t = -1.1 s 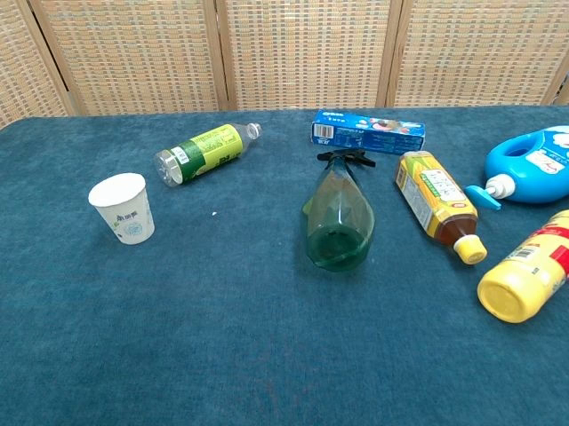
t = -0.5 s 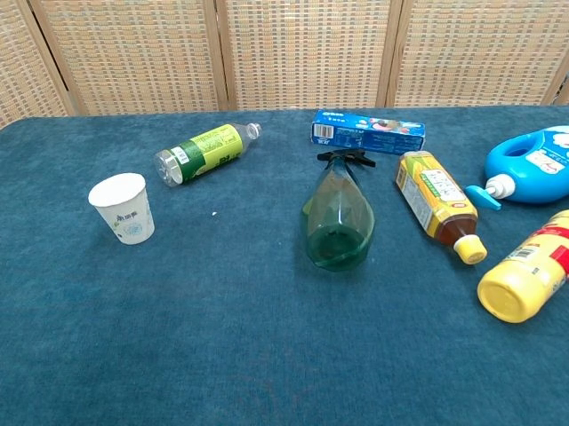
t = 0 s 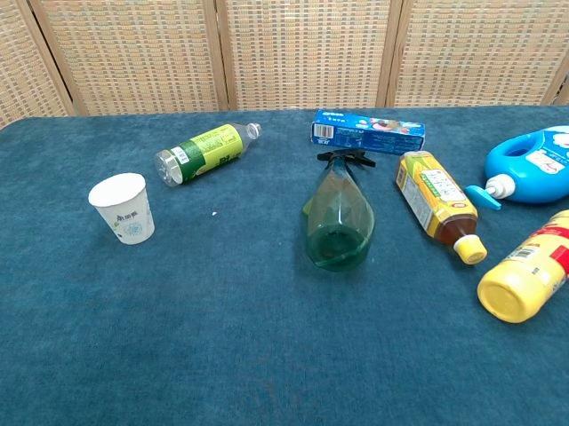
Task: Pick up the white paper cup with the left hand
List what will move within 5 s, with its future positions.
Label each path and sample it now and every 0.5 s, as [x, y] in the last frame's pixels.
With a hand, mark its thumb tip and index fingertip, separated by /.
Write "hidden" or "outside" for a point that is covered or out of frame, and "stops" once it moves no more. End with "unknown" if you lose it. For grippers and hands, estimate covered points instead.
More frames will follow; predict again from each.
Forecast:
white paper cup: [124, 208] [124, 208] [124, 208] [124, 208] [124, 208] [123, 202] [146, 188] [147, 205] [141, 221] [134, 225] [134, 225]
left robot hand: outside [0, 170]/[65, 125] [31, 189]/[96, 144] [78, 217]/[141, 173] [90, 224]/[147, 184] [103, 205]/[132, 181] [127, 201]/[143, 162] [127, 221]/[140, 182] [114, 228]/[134, 178] [94, 219]/[119, 160] [97, 223]/[127, 167]

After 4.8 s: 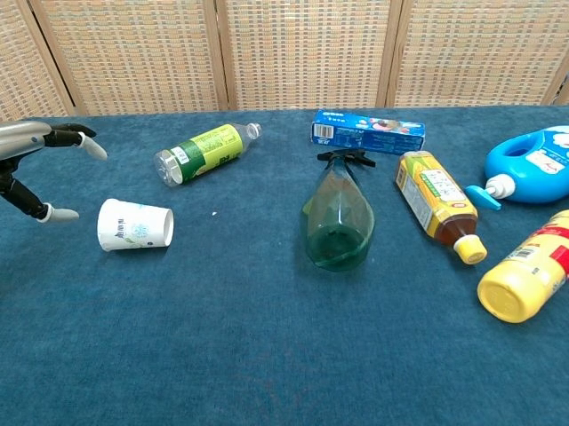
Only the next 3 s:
white paper cup: [134, 225] [134, 225] [133, 227] [130, 233] [141, 198] [154, 185] [161, 214]
left robot hand: [78, 216]/[107, 159] [124, 233]/[158, 179] [142, 251]/[173, 202] [141, 252]/[164, 217] [156, 214]/[173, 176] [166, 196]/[172, 151] [167, 222]/[172, 178]

